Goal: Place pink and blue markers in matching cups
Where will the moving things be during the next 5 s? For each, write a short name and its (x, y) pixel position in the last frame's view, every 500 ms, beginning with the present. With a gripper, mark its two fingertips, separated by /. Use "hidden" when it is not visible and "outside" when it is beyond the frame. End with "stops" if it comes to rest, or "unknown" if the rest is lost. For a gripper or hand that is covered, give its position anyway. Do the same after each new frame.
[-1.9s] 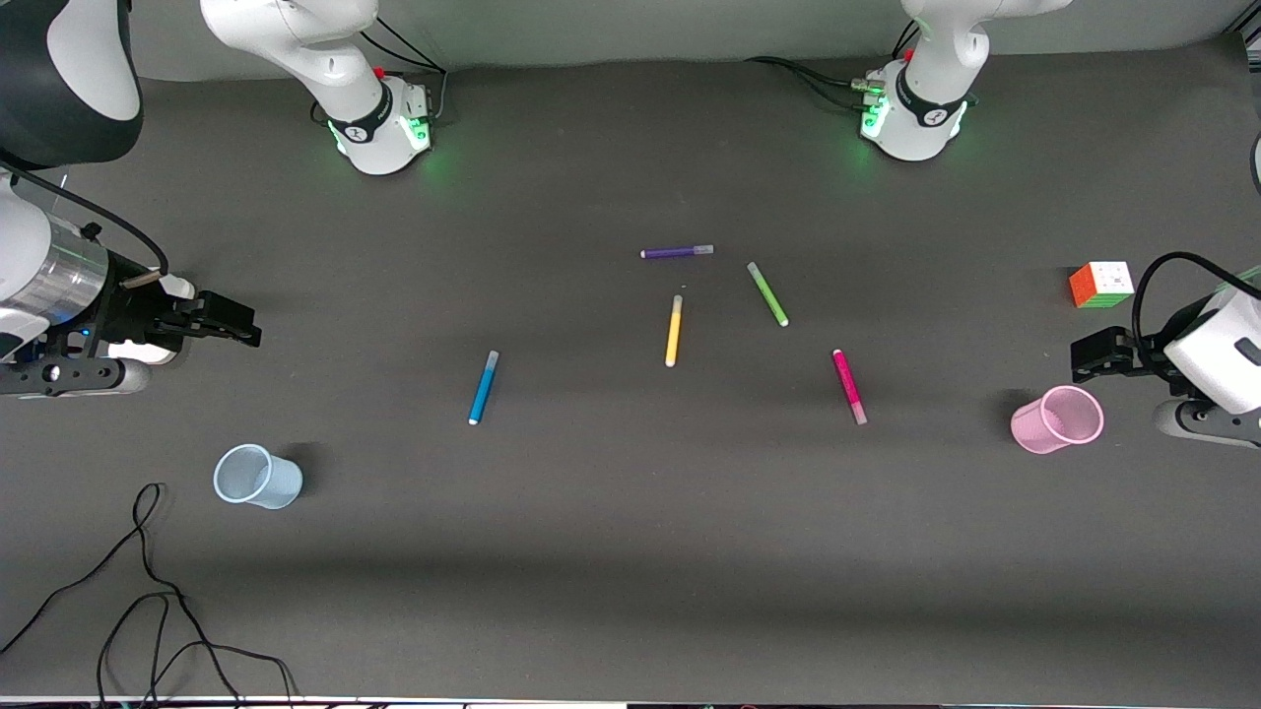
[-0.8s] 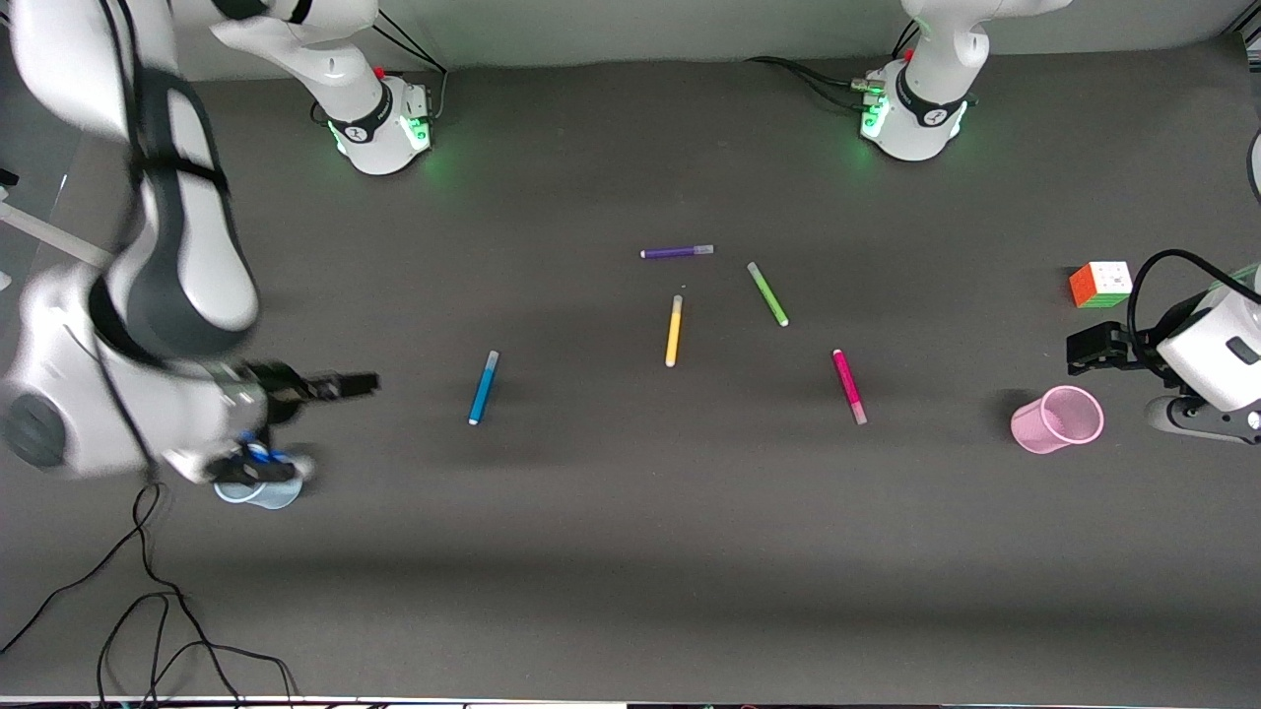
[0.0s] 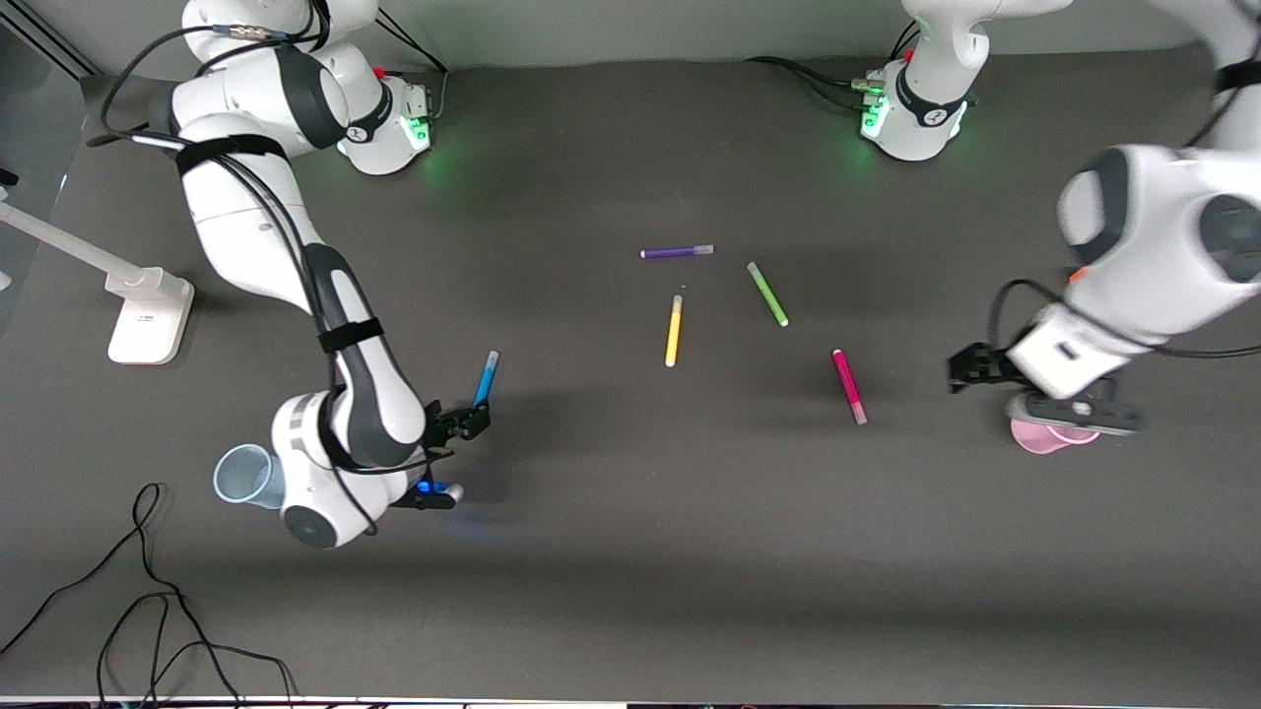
blue marker: (483, 386) (483, 386) (483, 386) (480, 387) (463, 398) (446, 409) (366, 439) (256, 484) (220, 487) (220, 482) (233, 490)
pink marker: (849, 386) (849, 386) (849, 386) (849, 386) (851, 389) (853, 391) (909, 397) (1003, 410) (1086, 431) (1085, 438) (1064, 431)
robot's left gripper: (958, 388)/(1025, 396) (851, 369)/(906, 370) (838, 370)/(887, 369) (832, 382)/(875, 380) (838, 389)/(862, 388) (844, 395)/(856, 394) (865, 405)/(878, 405) (986, 411)/(1001, 413) (1084, 430)/(1101, 436) (1067, 438)/(1081, 447) (1052, 425)/(1065, 435)
robot's right gripper: (439, 403)/(484, 402) (450, 404)/(493, 404) (460, 406)/(496, 406) (471, 402)/(493, 403) (476, 400)/(484, 400) (451, 418)/(460, 420) (345, 456)/(355, 460) (234, 498)/(245, 503) (194, 495)/(203, 501) (206, 482)/(216, 488) (207, 488)/(222, 496)

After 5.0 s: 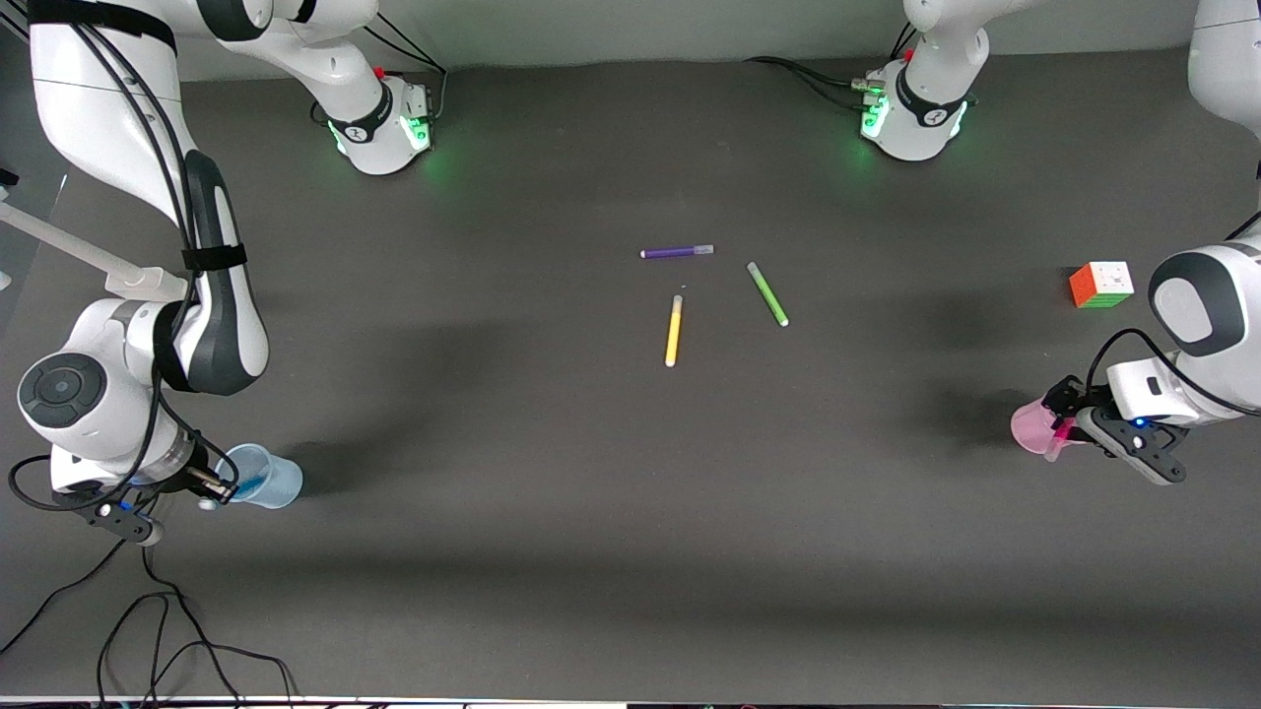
pink marker: (1064, 431) (1055, 434) (1056, 434) (1014, 471) (987, 500) (996, 510) (995, 508) (995, 508) (995, 508) (995, 508) hidden
robot's left gripper: (1052, 425)/(1065, 435) (1042, 431)/(1053, 442) (1051, 428)/(1062, 440) (1042, 421)/(1065, 448) (1042, 422)/(1065, 449) (1041, 426)/(1063, 452) (1003, 449)/(1026, 472) (996, 471)/(1021, 487) (989, 494)/(1013, 509) (989, 510)/(1014, 527) (973, 515)/(999, 534)
robot's right gripper: (207, 488)/(222, 496) (184, 475)/(234, 502) (166, 452)/(223, 478) (122, 364)/(183, 385) (129, 333)/(194, 349) (136, 330)/(200, 346) (136, 331)/(200, 347) (134, 332)/(197, 348) (135, 332)/(198, 348) (144, 333)/(207, 350) (154, 338)/(217, 354)

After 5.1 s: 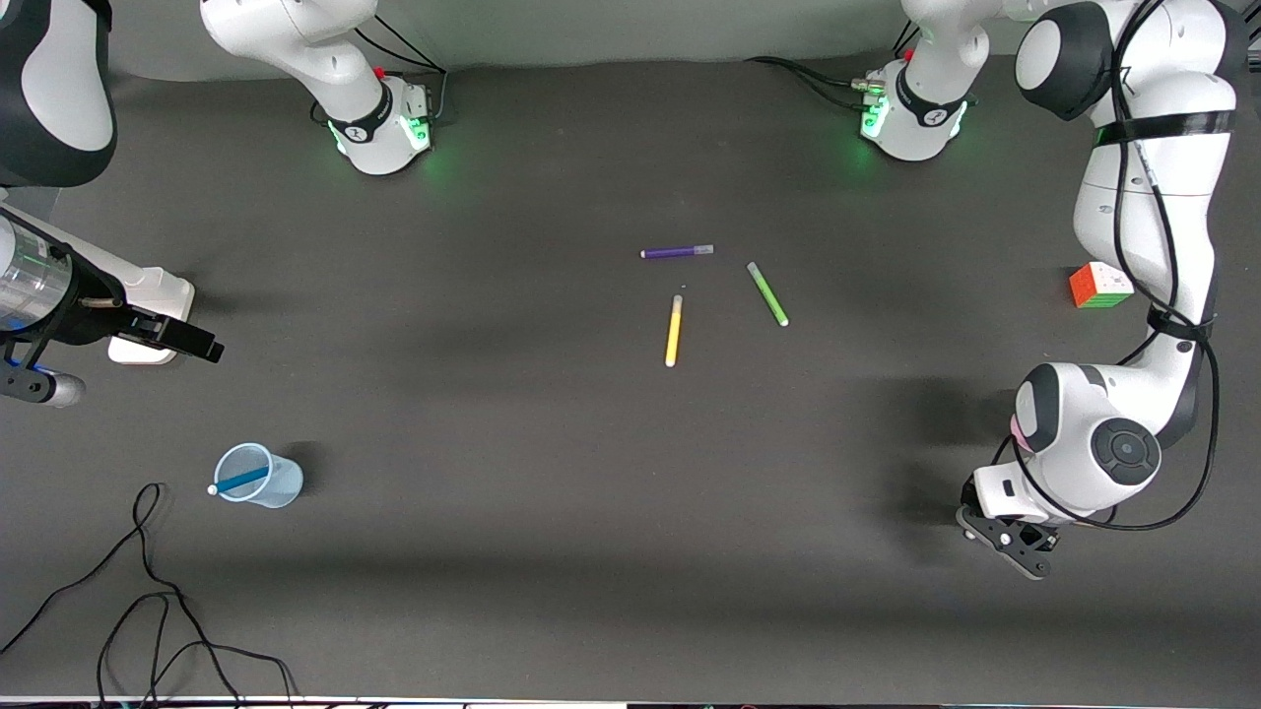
pink marker: hidden (1001, 514) hidden (1099, 433) (1064, 437) (1064, 412) stops
robot's left gripper: (973, 516)/(997, 535) (982, 526)/(991, 533) (1020, 516)/(1029, 524) (1068, 456)/(1078, 464) (1040, 440)/(1046, 449) (1037, 402)/(1041, 412) (1038, 409)/(1041, 419) (1028, 414)/(1030, 425) (1042, 416)/(1045, 426) (1041, 410)/(1048, 435) (1053, 422)/(1058, 437)
robot's right gripper: (154, 338)/(217, 354) (157, 338)/(221, 354) (157, 337)/(220, 353) (160, 337)/(223, 353) (169, 337)/(234, 351) (172, 337)/(236, 351) (185, 338)/(250, 350) (201, 335)/(265, 344) stops

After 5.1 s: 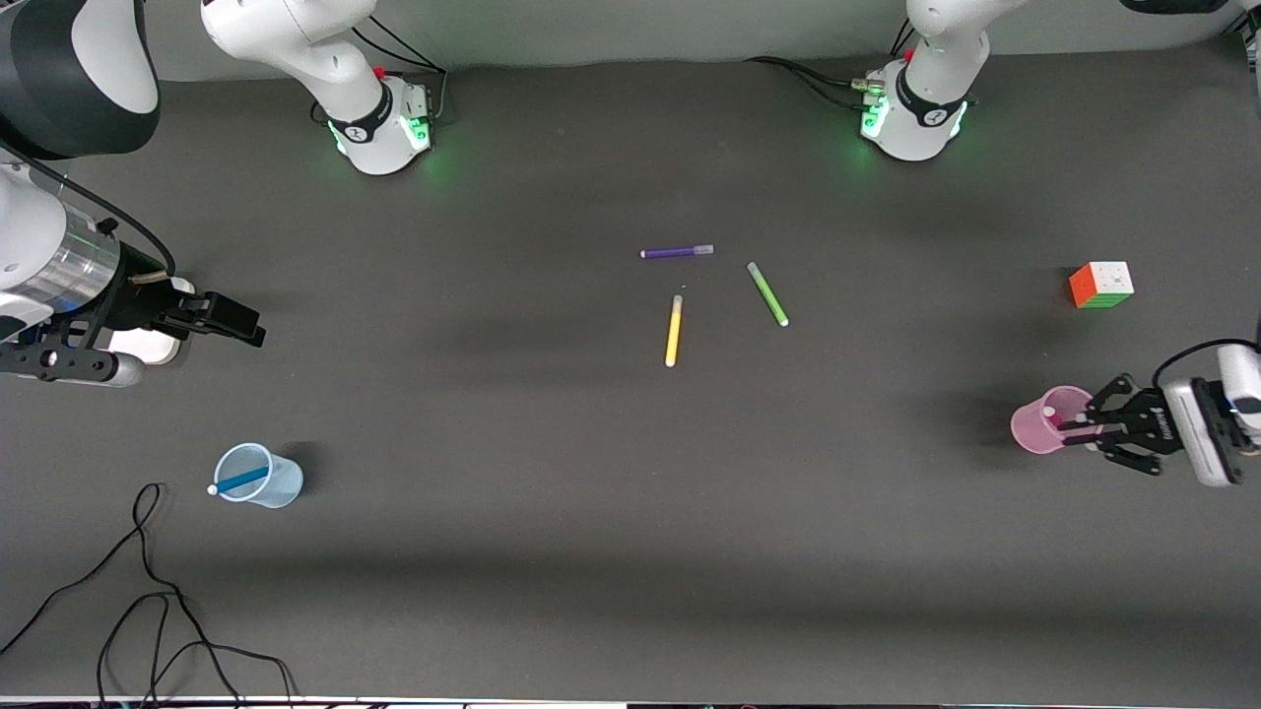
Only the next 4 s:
robot's left gripper: (1060, 426)/(1065, 439) (1098, 396)/(1118, 413) (1091, 380)/(1141, 424) (1088, 366)/(1149, 407) (1086, 367)/(1147, 408) (1084, 366)/(1146, 405) (1084, 366)/(1146, 405) (1074, 359)/(1136, 390) (993, 272)/(1085, 277)

